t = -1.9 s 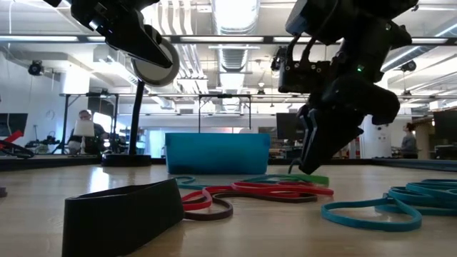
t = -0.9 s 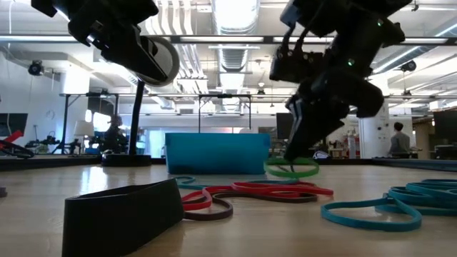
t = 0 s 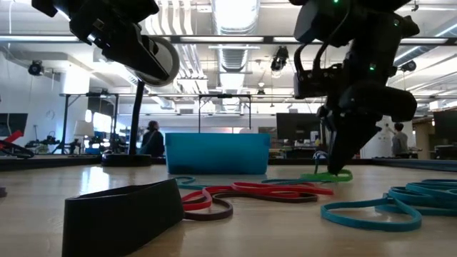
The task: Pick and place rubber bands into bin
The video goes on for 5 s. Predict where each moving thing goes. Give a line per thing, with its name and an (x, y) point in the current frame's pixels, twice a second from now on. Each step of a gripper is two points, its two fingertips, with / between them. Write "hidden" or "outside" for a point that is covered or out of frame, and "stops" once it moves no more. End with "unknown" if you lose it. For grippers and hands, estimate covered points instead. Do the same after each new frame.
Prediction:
teal rubber band: (298, 176) (295, 177) (295, 177) (293, 176) (303, 149) (290, 124) (276, 99) (262, 79) (245, 104) (234, 126) (235, 122)
green rubber band: (327, 176) (322, 176) (321, 178) (318, 177) (318, 167) (318, 171) (319, 176) stops
robot's left gripper: (167, 77)/(164, 76) (167, 77)/(164, 75) (167, 77)/(164, 75) (167, 77)/(164, 75) (167, 77)/(164, 75) (167, 77)/(164, 75) (172, 71)/(169, 69) (176, 66)/(173, 64) (177, 64)/(175, 62) (182, 57)/(180, 55) (185, 53)/(183, 50)
robot's right gripper: (332, 172)/(332, 172) (323, 170)/(322, 169) (320, 171)/(319, 169) (319, 169)/(319, 169) (313, 126)/(313, 126) (314, 65)/(314, 65) (283, 46)/(283, 46) (252, 45)/(252, 45) (229, 75)/(229, 75) (226, 96)/(226, 96) (226, 91)/(229, 94)

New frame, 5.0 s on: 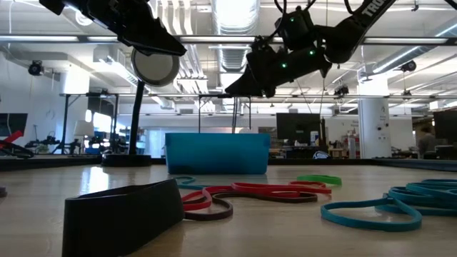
green rubber band: (319, 179) (319, 179) (319, 179) (319, 179) (319, 179) (319, 179) (319, 179) (319, 179) (319, 180) (281, 119) (252, 99)
robot's left gripper: (185, 53)/(183, 50) (186, 50)/(184, 47) (186, 51)/(184, 48) (175, 74)/(172, 73) (175, 74)/(172, 73) (175, 74)/(172, 73) (173, 77)/(171, 76) stops
robot's right gripper: (226, 91)/(229, 94) (223, 90)/(226, 95) (220, 93)/(222, 98) (279, 107)/(274, 116) (330, 125)/(319, 135) (329, 165)/(320, 167) (333, 179)/(323, 180) (332, 195)/(326, 194) (328, 186)/(328, 186) (283, 107)/(283, 107) (239, 71)/(239, 71)

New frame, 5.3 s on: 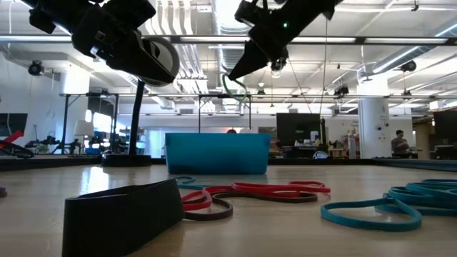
green rubber band: (235, 87) (231, 92) (234, 100) (228, 120) (224, 135) hidden hidden hidden hidden hidden hidden
dark purple rubber band: (2, 192) (2, 192) (2, 192) (2, 192) (2, 192) (2, 192) (2, 192) (3, 192) (3, 191) (15, 189) (33, 186)
robot's left gripper: (173, 79)/(170, 78) (174, 79)/(171, 78) (178, 72)/(175, 71) (179, 69)/(177, 68) (178, 73)/(175, 72) (161, 79)/(154, 76) (83, 109)/(70, 103) (41, 147)/(20, 144) (29, 187)/(3, 189) (7, 204)/outside outside
robot's right gripper: (231, 79)/(231, 79) (224, 83)/(224, 83) (228, 89)/(228, 89) (217, 112)/(217, 112) (213, 120)/(214, 121) (220, 125)/(222, 127) (234, 96)/(232, 99) (254, 82)/(247, 90) (287, 72)/(272, 85) (292, 69)/(277, 83) (298, 71)/(284, 84)

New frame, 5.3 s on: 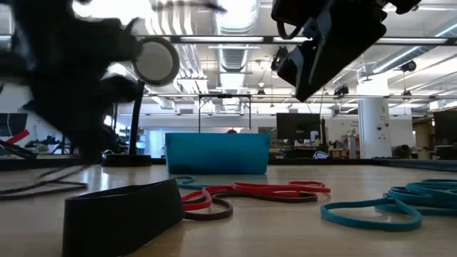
dark purple rubber band: (44, 183) (159, 84) (188, 118) hidden hidden hidden hidden hidden hidden hidden hidden
robot's left gripper: (89, 162)/(89, 162) (176, 62)/(176, 62) (193, 91)/(193, 91) (211, 109)/(211, 109) (215, 109)/(215, 111) (220, 93)/(219, 97) (191, 67)/(185, 65) (165, 67)/(153, 61) (157, 66)/(144, 59) (147, 70)/(133, 63) (131, 79)/(116, 73)
robot's right gripper: (312, 85)/(300, 97) (334, 94)/(322, 105) (328, 98)/(318, 107) (325, 99)/(316, 107) (319, 101)/(311, 108) (317, 101)/(309, 108) (307, 97)/(300, 103) (304, 162)/(299, 162) (299, 172)/(294, 172) (303, 186)/(299, 185) (324, 192)/(324, 192)

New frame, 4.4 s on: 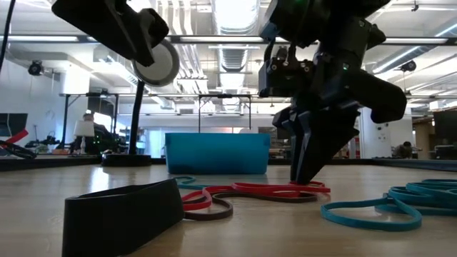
red rubber band: (283, 187) (284, 186) (285, 174) (279, 157) (252, 122) (238, 106) (227, 116) (218, 121) hidden hidden hidden
robot's left gripper: (152, 66)/(137, 59) (133, 78)/(118, 71) (118, 101)/(104, 96) (107, 117)/(92, 114) (90, 145)/(76, 144) (88, 150)/(74, 150) (89, 150)/(76, 150) (90, 150)/(77, 150) (97, 144)/(83, 143) (153, 93)/(137, 89) (175, 100)/(158, 101)
robot's right gripper: (302, 186)/(298, 185) (320, 191)/(320, 191) (323, 183)/(323, 183) (285, 119)/(285, 119) (247, 68)/(247, 68) (240, 72)/(240, 72) (224, 80)/(224, 80) (217, 102)/(217, 102) (220, 110)/(221, 112) (266, 82)/(262, 91) (329, 76)/(317, 87)

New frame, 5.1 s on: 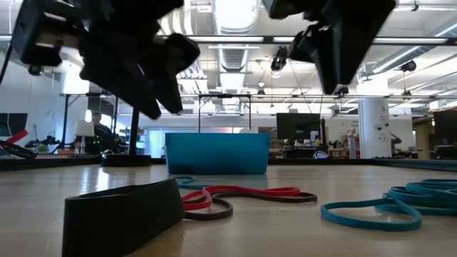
teal rubber band: (184, 183) (184, 183) (184, 183) (184, 183) (184, 183) (183, 185) (176, 184) (175, 158) (192, 116) (214, 111) (216, 131)
robot's left gripper: (177, 114)/(160, 116) (189, 147)/(172, 153) (185, 175)/(166, 181) (187, 187)/(169, 193) (182, 197)/(163, 201) (172, 200)/(162, 201) (164, 202)/(163, 202) (167, 150)/(167, 150) (193, 92)/(193, 92) (207, 101)/(207, 101) (209, 125)/(209, 125)
robot's right gripper: (341, 82)/(329, 91) (374, 90)/(359, 91) (401, 90)/(390, 88) (414, 97)/(407, 95) (413, 106)/(408, 103) (407, 104)/(403, 101) (407, 104)/(403, 101) (408, 105)/(404, 103) (403, 105)/(400, 102) stops

